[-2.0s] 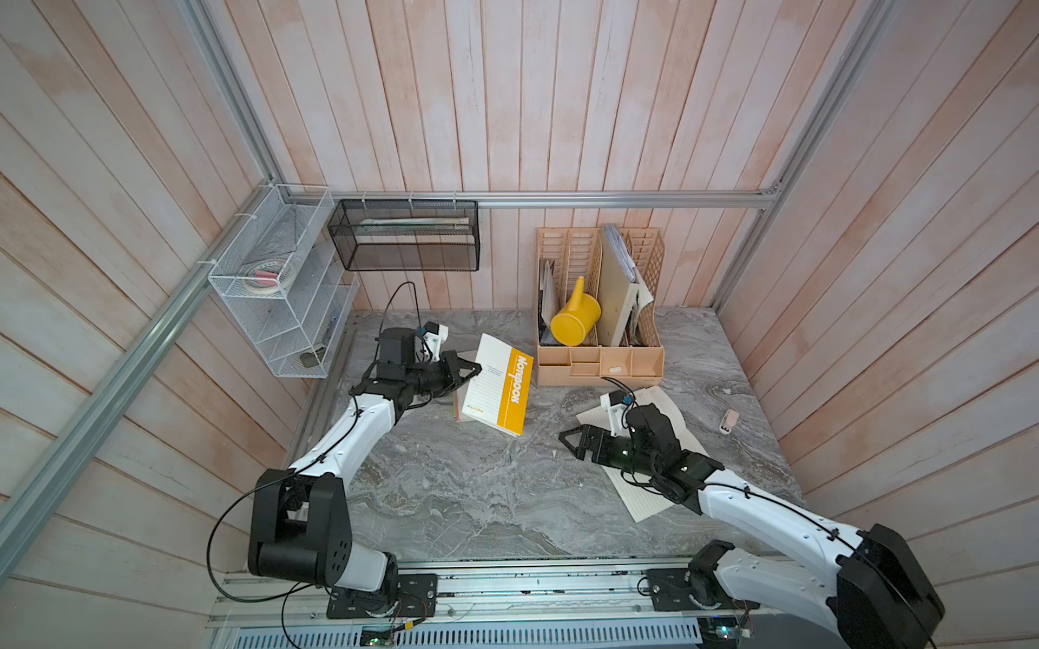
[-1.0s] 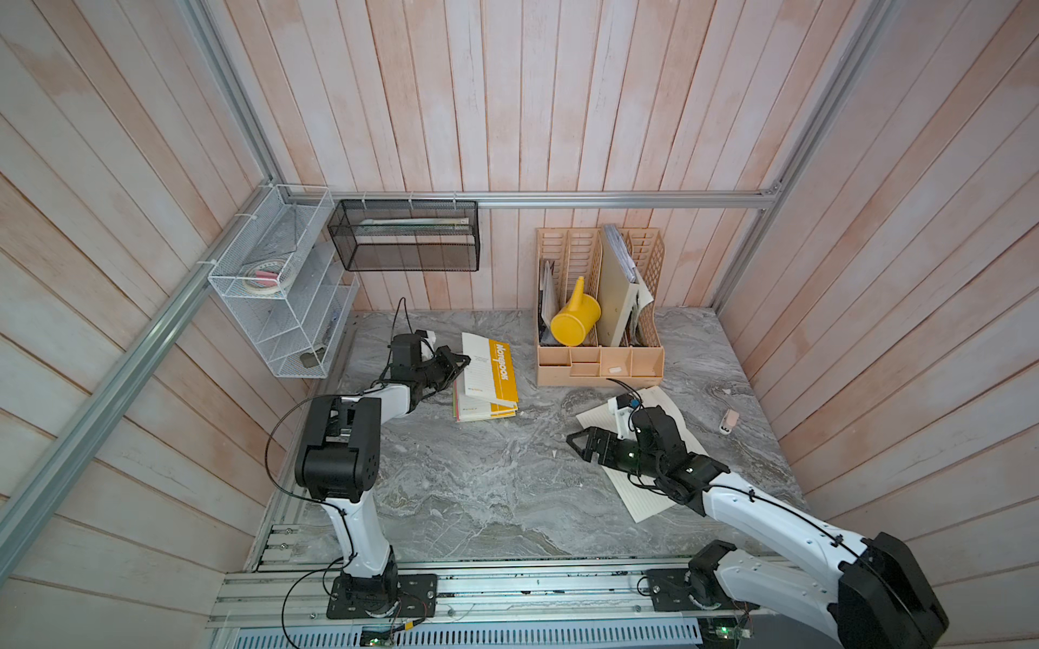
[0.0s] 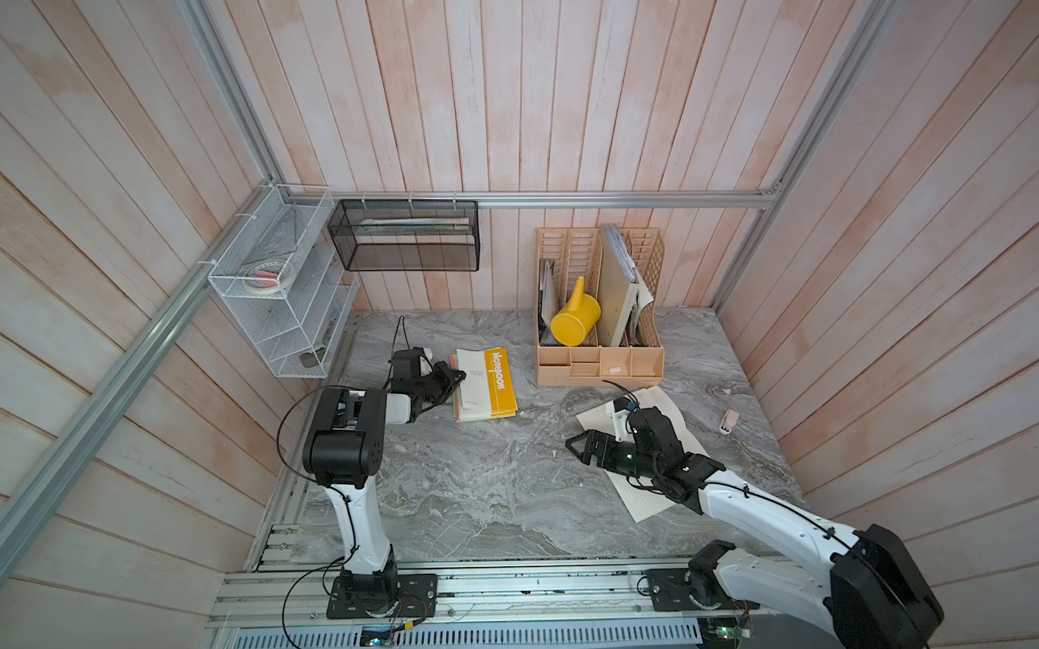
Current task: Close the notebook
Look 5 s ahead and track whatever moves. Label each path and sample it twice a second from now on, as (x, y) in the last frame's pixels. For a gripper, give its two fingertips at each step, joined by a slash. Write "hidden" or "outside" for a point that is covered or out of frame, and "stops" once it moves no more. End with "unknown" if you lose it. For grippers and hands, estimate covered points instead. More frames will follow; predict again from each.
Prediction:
white and yellow notebook: (643, 451) (643, 451) (643, 451) (643, 451) (643, 451) (643, 451) (643, 451) (643, 451) (643, 451) (641, 453) (615, 453)
robot's left gripper: (464, 374)/(465, 374) (462, 381)/(465, 376) (454, 377)/(459, 370) (462, 368)/(468, 361) (513, 388)/(520, 382) (549, 420)/(558, 415) (565, 431)/(575, 426) (574, 429)/(583, 423) (582, 426)/(591, 420) (587, 423)/(587, 423) (570, 419)/(570, 419)
robot's right gripper: (567, 443)/(594, 452) (566, 443)/(593, 452) (566, 444)/(592, 453) (565, 445)/(591, 454) (573, 441)/(599, 452) (613, 439)/(640, 456) (618, 454)/(645, 474) (618, 455)/(645, 474) (618, 456)/(644, 475) (618, 456)/(645, 476) (622, 444)/(649, 462)

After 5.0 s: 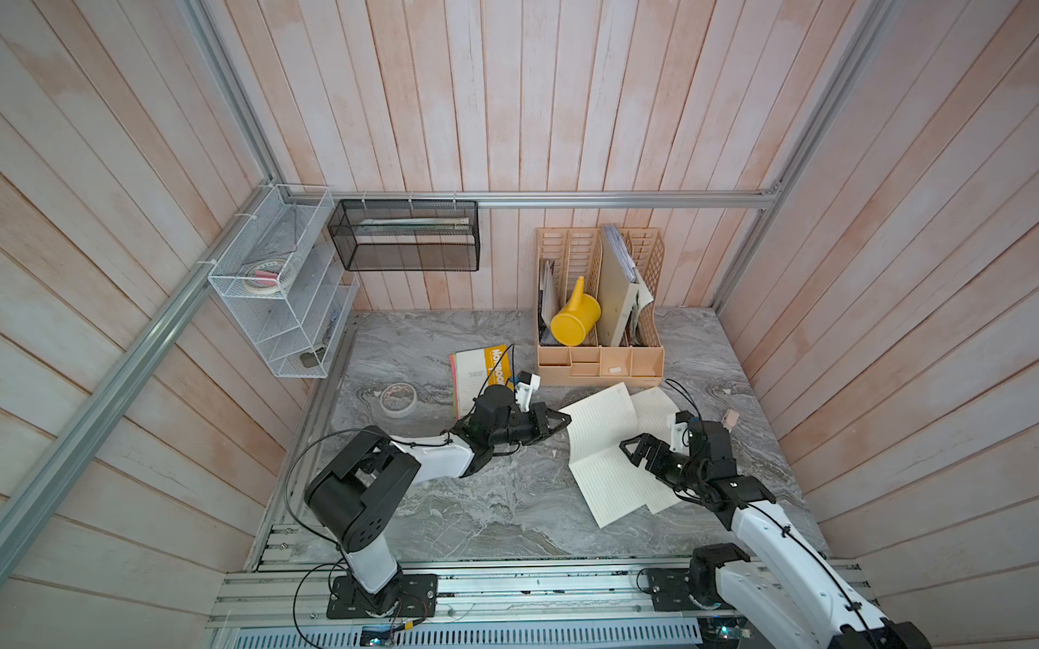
white and yellow notebook: (615, 453) (568, 446) (534, 454) (537, 462) (543, 465) (550, 471) stops
robot's left gripper: (570, 419)/(570, 419) (525, 425)/(525, 425) (490, 445)/(491, 445) (489, 452)/(489, 452) (507, 451)/(517, 447) (528, 460)/(543, 454) (537, 468)/(555, 457) (532, 474)/(555, 461) (531, 472)/(553, 458) (521, 449)/(546, 438) (518, 444)/(539, 437)
robot's right gripper: (622, 444)/(649, 462) (603, 450)/(631, 467) (576, 455)/(602, 470) (562, 450)/(588, 464) (557, 446)/(581, 459) (558, 447)/(582, 460) (566, 451)/(592, 463) (573, 432)/(601, 442) (565, 449)/(590, 461) (561, 456)/(585, 469) (561, 456)/(585, 469)

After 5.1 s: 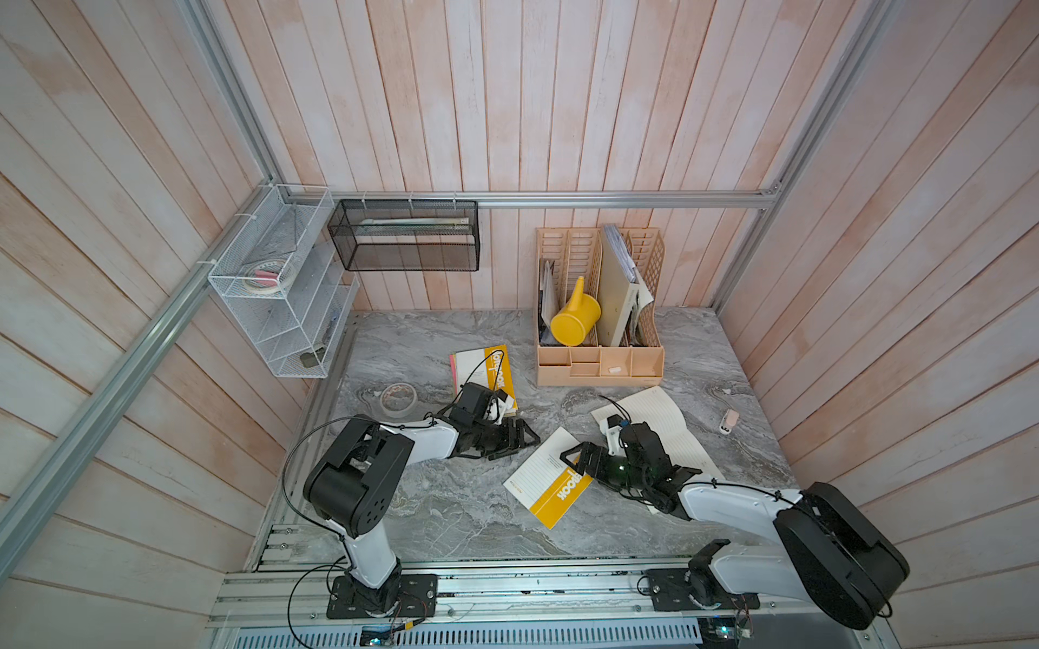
white and yellow notebook: (552, 477) (552, 477) (552, 478) (554, 482) (554, 484) (555, 485) (551, 476) (536, 446) (508, 408) (494, 389) (491, 384)
robot's left gripper: (519, 449)/(539, 442) (528, 451)/(544, 445) (532, 458)/(545, 452) (535, 464)/(544, 458) (538, 465)/(544, 461) (542, 467)/(542, 466) (538, 461)/(539, 460) (522, 432)/(523, 432) (488, 396)/(488, 396) (471, 370)/(471, 369) (467, 361)/(467, 361)
robot's right gripper: (561, 456)/(585, 469) (562, 457)/(586, 470) (562, 458)/(586, 471) (562, 457)/(586, 471) (562, 458)/(586, 471) (562, 458)/(586, 471) (563, 452)/(587, 464) (563, 439)/(587, 449) (560, 435)/(585, 443) (557, 432)/(583, 440) (556, 425)/(581, 434)

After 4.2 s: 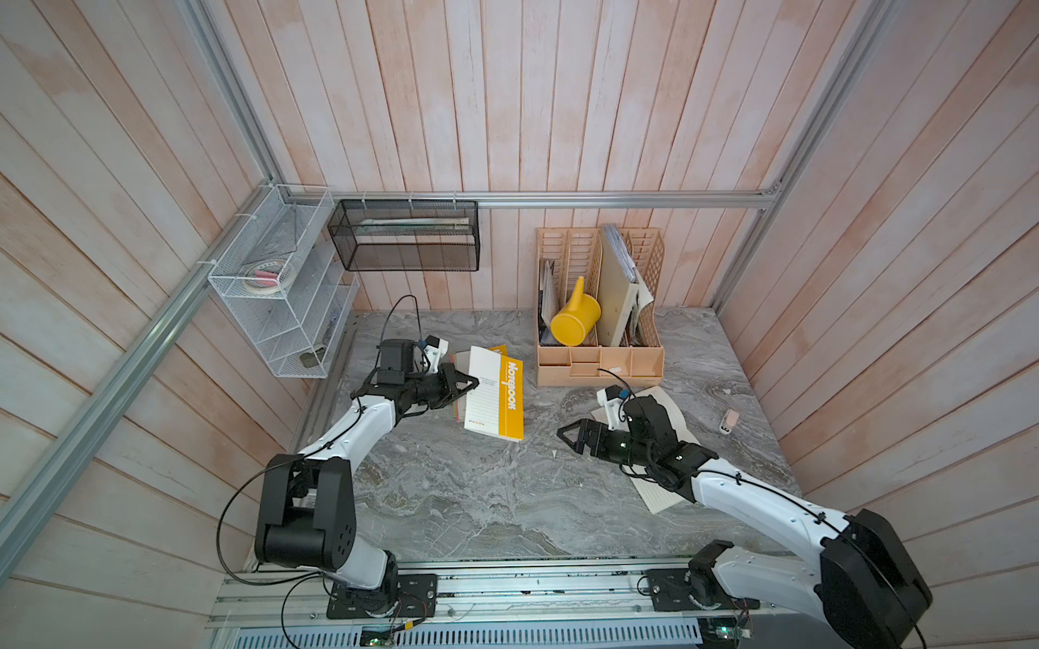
robot's left gripper: (478, 383)/(478, 383) (467, 364)/(467, 364) (466, 361)/(467, 360) (468, 367)/(468, 367) (468, 369)/(468, 368) (468, 373)/(468, 372) (467, 376)/(468, 375) (465, 379)/(468, 375) stops

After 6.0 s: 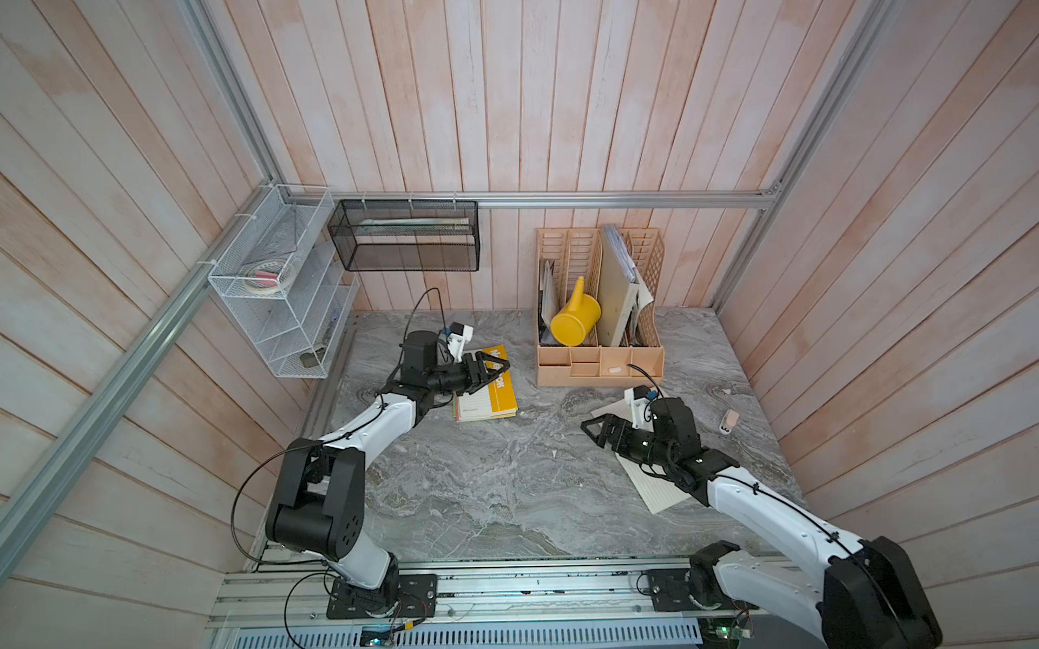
white and yellow notebook: (653, 446) (653, 446) (653, 446) (653, 446) (653, 446) (653, 446) (636, 450) (614, 452) (591, 452) (565, 453) (551, 453)
robot's left gripper: (499, 373)/(509, 365) (546, 420)/(558, 413) (571, 433)/(584, 424) (587, 434)/(599, 424) (601, 433)/(612, 423) (609, 426)/(615, 419) (599, 428)/(599, 428) (568, 435)/(568, 435) (553, 446)/(553, 446) (524, 461)/(524, 461) (511, 466)/(511, 466)
robot's right gripper: (583, 425)/(607, 437) (627, 435)/(652, 457) (632, 453)/(657, 479) (632, 453)/(657, 479) (631, 454)/(657, 480) (631, 454)/(656, 479) (630, 452)/(654, 477) (626, 449)/(651, 472) (612, 452)/(638, 473) (602, 452)/(628, 472) (587, 451)/(611, 469)

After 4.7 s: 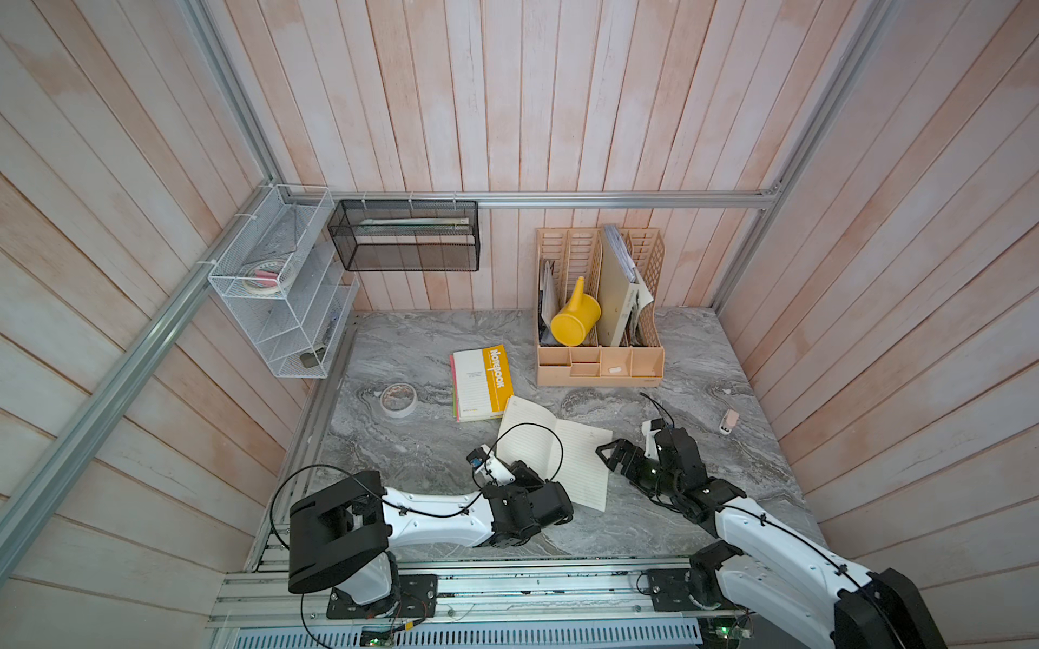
white and yellow notebook: (554, 453) (550, 453) (549, 453) (558, 453) (565, 454) stops
robot's left gripper: (516, 465)/(517, 465) (510, 466)/(510, 466) (513, 465)/(514, 464) (523, 468)/(545, 460) (550, 452)/(569, 450) (560, 458)/(577, 456) (560, 443)/(573, 441) (564, 449)/(575, 445) (560, 453)/(573, 448) stops
robot's right gripper: (597, 449)/(622, 469) (580, 450)/(603, 467) (572, 449)/(596, 466) (571, 449)/(594, 465) (570, 448)/(593, 464) (570, 449)/(593, 464) (573, 453)/(598, 468) (581, 440)/(608, 454) (584, 430)/(609, 444) (578, 436)/(600, 451) (572, 447)/(594, 464)

